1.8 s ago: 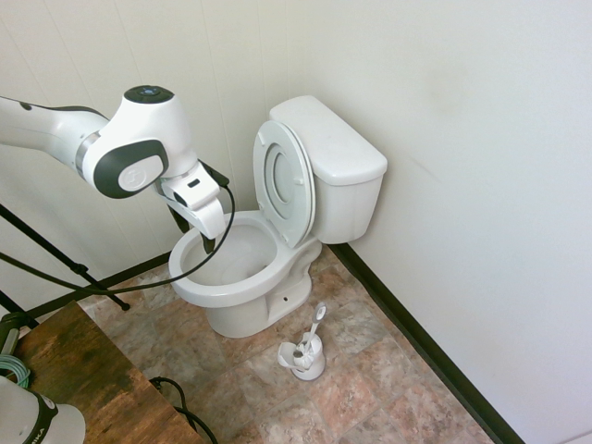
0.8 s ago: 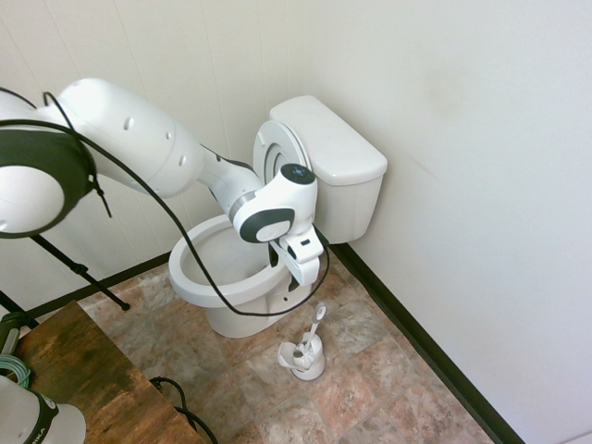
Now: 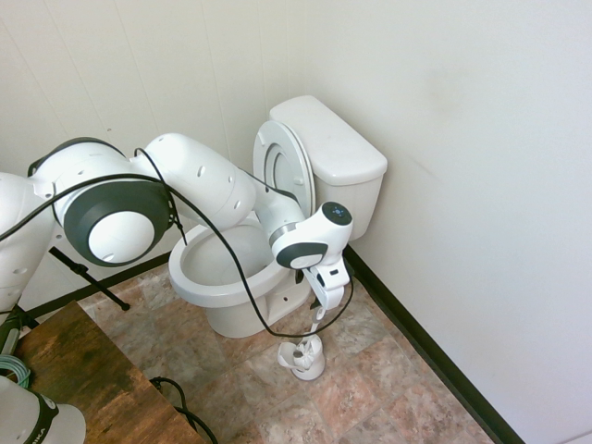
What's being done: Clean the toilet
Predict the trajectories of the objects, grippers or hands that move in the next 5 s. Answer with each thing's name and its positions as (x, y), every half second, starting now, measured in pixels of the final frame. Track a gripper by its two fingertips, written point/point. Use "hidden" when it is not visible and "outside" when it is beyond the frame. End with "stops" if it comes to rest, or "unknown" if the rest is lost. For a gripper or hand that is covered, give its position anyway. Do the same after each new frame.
white toilet brush: (309, 337) (309, 337) (309, 337) (309, 337) (309, 337) (309, 337) (309, 337) (307, 335) (303, 333) (300, 330) (296, 315)
robot gripper: (312, 308)/(298, 283) (317, 316)/(305, 292) (319, 323)/(307, 299) (320, 322)/(308, 299) (320, 323)/(309, 299) (319, 320)/(311, 303) (319, 318)/(313, 308) (315, 316)/(311, 309) (307, 314)/(303, 308) (299, 312)/(296, 306) (292, 296)/(289, 290)

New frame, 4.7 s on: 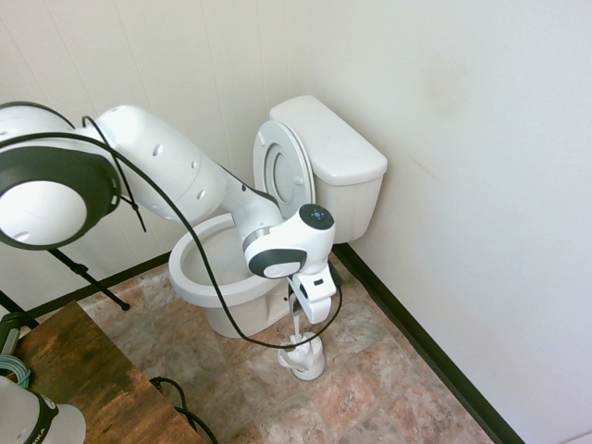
white toilet brush: (298, 328) (294, 303) (267, 258) (235, 223) (237, 215) (243, 220) (246, 225) (243, 225) (237, 226) (228, 233) (220, 243)
robot gripper: (295, 312)/(292, 305) (289, 283)/(286, 277) (260, 233)/(256, 226) (226, 196)/(222, 190) (229, 190)/(225, 186) (234, 196)/(230, 192) (236, 203)/(233, 199) (235, 203)/(231, 198) (228, 200)/(224, 196) (212, 207)/(209, 203) (199, 222)/(196, 217)

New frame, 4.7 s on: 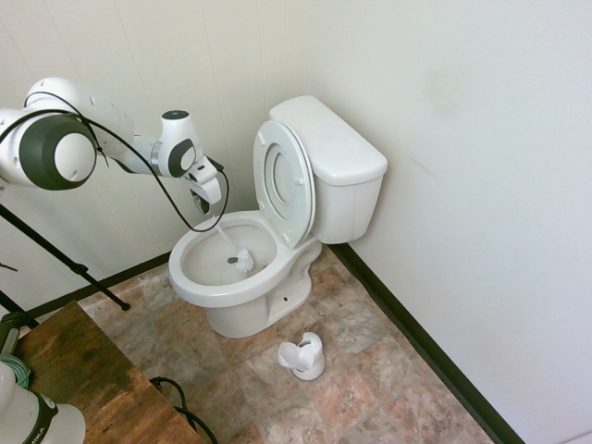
white toilet brush: (225, 236) (217, 247) (220, 253) (238, 253) (250, 251) (247, 244) (237, 238) (232, 221) (238, 224) (251, 249) (267, 275)
robot gripper: (206, 211)/(203, 206) (196, 228)/(192, 223) (198, 239)/(195, 234) (221, 241)/(217, 236) (238, 237)/(235, 232) (241, 222)/(238, 216) (235, 209)/(232, 204) (228, 186)/(225, 181) (234, 188)/(231, 182) (250, 214)/(247, 207) (270, 242)/(267, 236)

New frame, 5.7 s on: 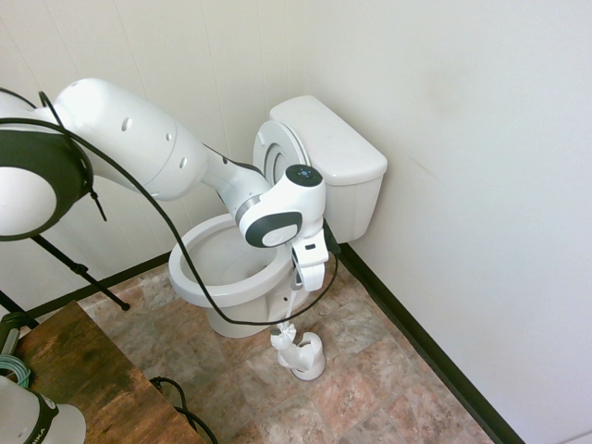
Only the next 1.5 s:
white toilet brush: (290, 313) (300, 323) (307, 332) (309, 337)
robot gripper: (299, 284)/(296, 277) (311, 294)/(308, 288) (321, 306)/(319, 299) (324, 313)/(321, 307)

